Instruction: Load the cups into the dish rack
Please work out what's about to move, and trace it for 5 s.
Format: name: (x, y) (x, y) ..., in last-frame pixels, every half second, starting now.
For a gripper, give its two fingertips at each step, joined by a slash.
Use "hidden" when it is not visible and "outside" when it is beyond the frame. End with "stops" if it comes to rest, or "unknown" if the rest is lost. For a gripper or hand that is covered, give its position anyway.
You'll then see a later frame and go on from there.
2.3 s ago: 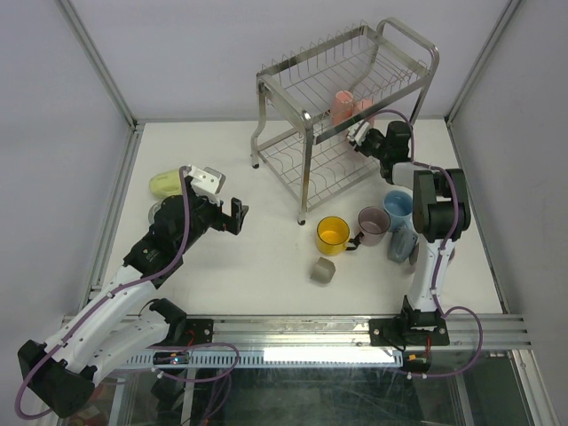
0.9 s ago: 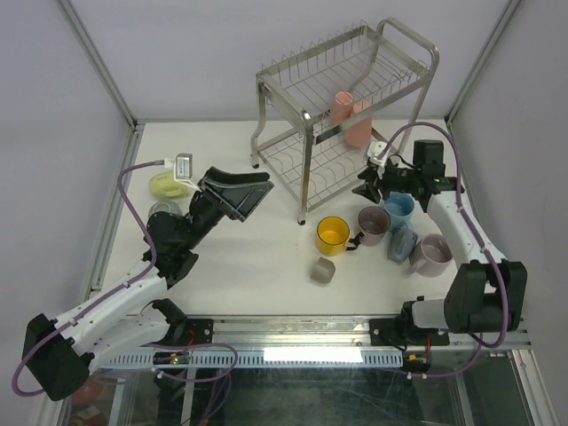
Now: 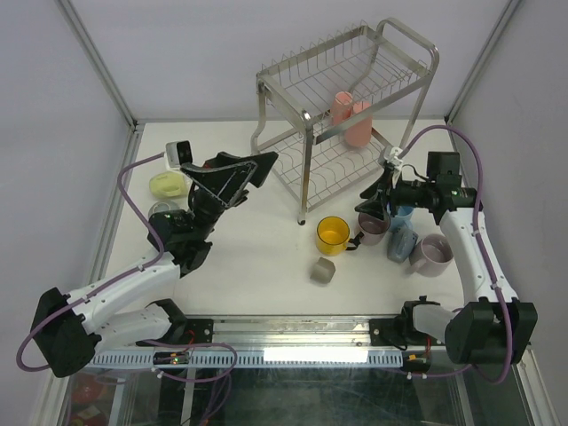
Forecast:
round grey-green mug: (164, 216) (164, 216) (164, 216) (164, 216) (164, 216) (164, 216) (172, 213) (192, 205) (233, 213) (247, 208) (265, 188)
robot's left gripper: (276, 152)/(256, 160) (285, 151)/(268, 158) (248, 163)/(266, 165) (198, 220)/(225, 210) (175, 239)/(198, 223) (169, 236)/(182, 224) (175, 229)/(179, 227) (192, 222)/(196, 220) (230, 230)/(234, 229) (237, 229)/(241, 230) (261, 204)/(265, 205)
robot's right gripper: (355, 207)/(360, 196) (355, 209)/(359, 198) (354, 211)/(359, 199) (354, 215)/(358, 204) (354, 216)/(358, 204) (354, 216)/(358, 205) (354, 216)/(358, 205) (350, 217)/(353, 207) (331, 192)/(331, 192) (306, 191)/(306, 191) (328, 173)/(328, 173)

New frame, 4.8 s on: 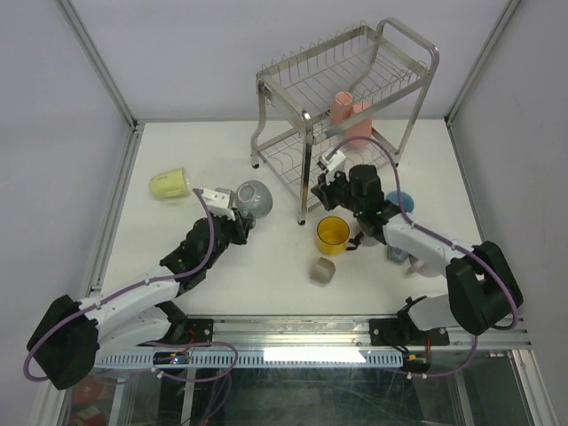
round grey-green mug: (254, 200) (282, 171) (294, 157) (302, 149) (305, 146) stops
robot's left gripper: (248, 216)/(252, 217) (273, 185)/(276, 186) (286, 172)/(290, 174) (294, 159)/(298, 160) (299, 153)/(302, 155) (294, 145)/(303, 149) (274, 166)/(284, 171) (236, 164)/(258, 172) (183, 184)/(215, 191) (182, 189)/(215, 198) (182, 189)/(214, 198)
robot's right gripper: (312, 188)/(312, 188) (344, 184)/(345, 182) (352, 186)/(353, 185) (353, 186)/(354, 184) (353, 188)/(354, 186) (354, 188)/(355, 185) (351, 196)/(353, 191) (337, 186)/(337, 184) (320, 172)/(320, 172) (311, 162)/(311, 162) (300, 152)/(300, 152)

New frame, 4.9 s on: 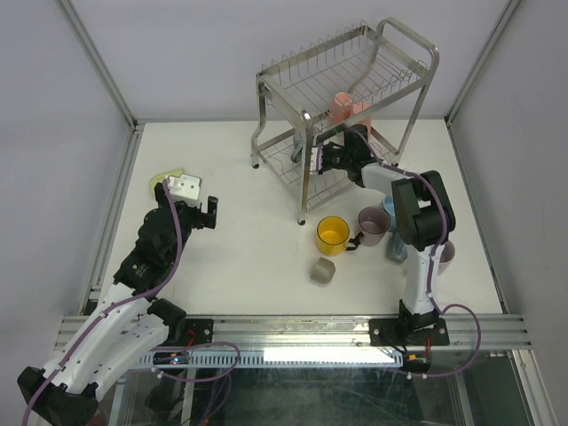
robot's left gripper: (182, 189)/(214, 198) (181, 189)/(214, 197) (181, 189)/(214, 197) (180, 189)/(212, 197) (214, 191)/(239, 202) (261, 180)/(275, 187) (283, 148)/(296, 158) (293, 143)/(305, 154) (298, 134)/(307, 141) (302, 141)/(304, 143) (301, 145)/(304, 147)
robot's right gripper: (302, 154)/(302, 154) (301, 147)/(302, 146) (301, 152)/(301, 150) (300, 167)/(300, 163) (319, 163)/(320, 155) (328, 188)/(329, 181) (332, 202)/(334, 194) (330, 199)/(332, 192) (330, 198)/(332, 191) (334, 197)/(336, 190) (334, 178)/(341, 170)

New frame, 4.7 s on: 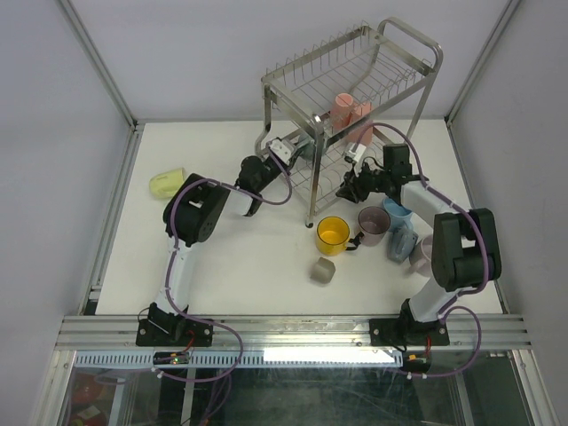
round grey-green mug: (312, 144) (316, 141) (321, 132) (326, 127) (329, 128) (325, 133) (322, 136) (318, 138) stops
robot's left gripper: (299, 145)/(302, 147) (305, 144)/(308, 147) (312, 135)/(315, 137) (318, 124)/(321, 125) (322, 121)/(325, 123) (316, 133)/(319, 135) (312, 142)/(315, 144) (305, 145)/(311, 149) (295, 146)/(306, 153) (278, 159)/(293, 169) (271, 159)/(292, 172)
robot's right gripper: (336, 193)/(340, 186) (333, 173)/(342, 163) (338, 161)/(349, 154) (342, 156)/(353, 150) (344, 155)/(355, 150) (344, 157)/(355, 152) (341, 160)/(354, 154) (336, 158)/(349, 151) (336, 164)/(350, 154) (361, 165)/(383, 147) (415, 135)/(442, 124)

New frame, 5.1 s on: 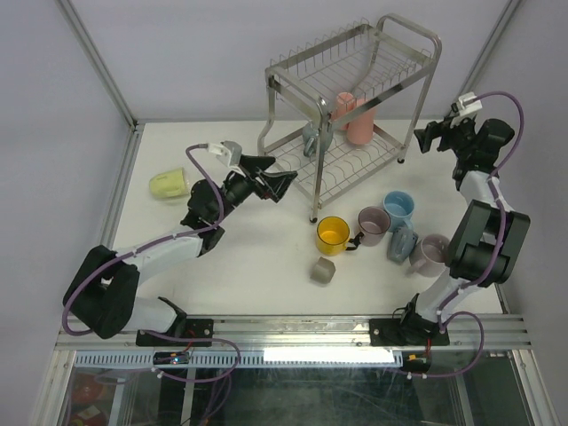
metal two-tier dish rack: (348, 111) (348, 111) (348, 111) (347, 111) (343, 111) (338, 111) (336, 114) (334, 118) (331, 122) (327, 125) (327, 125)
large pink cup: (361, 122) (361, 122) (361, 122) (361, 122) (359, 123) (357, 125) (358, 129) (359, 137) (359, 145) (355, 153) (355, 153)
slim pink cup: (343, 111) (343, 111) (343, 111) (343, 111) (342, 111) (343, 111) (346, 114) (350, 120) (352, 127) (352, 134) (352, 134)
robot's left gripper: (276, 159)/(297, 172) (304, 159)/(327, 170) (315, 156)/(337, 165) (333, 154)/(338, 156) (328, 157)/(330, 158) (316, 156)/(317, 158) (300, 157)/(302, 159) (290, 151)/(292, 153) (275, 148)/(278, 151) (259, 159)/(272, 166) (228, 163)/(256, 172)
robot's right gripper: (416, 130)/(444, 119) (413, 101)/(436, 91) (399, 97)/(417, 90) (397, 98)/(413, 93) (408, 92)/(411, 90) (403, 97)/(407, 94) (401, 110)/(405, 108) (398, 118)/(402, 115) (389, 135)/(393, 132) (378, 144)/(389, 129) (386, 154)/(404, 133)

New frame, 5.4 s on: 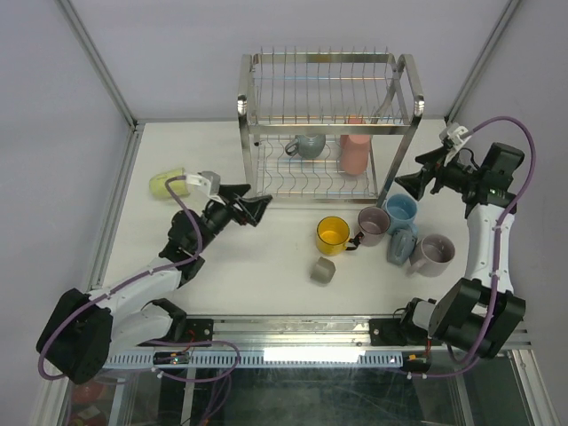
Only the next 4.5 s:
robot's left gripper: (252, 186)/(271, 196) (309, 183)/(310, 183) (296, 172)/(297, 172) (277, 155)/(278, 155) (283, 152)/(283, 152) (294, 155)/(295, 156) (291, 159)/(296, 163) (284, 149)/(297, 160) (288, 137)/(300, 149) (297, 140)/(301, 145)
robot's right gripper: (396, 178)/(414, 158) (391, 201)/(407, 183) (388, 206)/(404, 190) stops

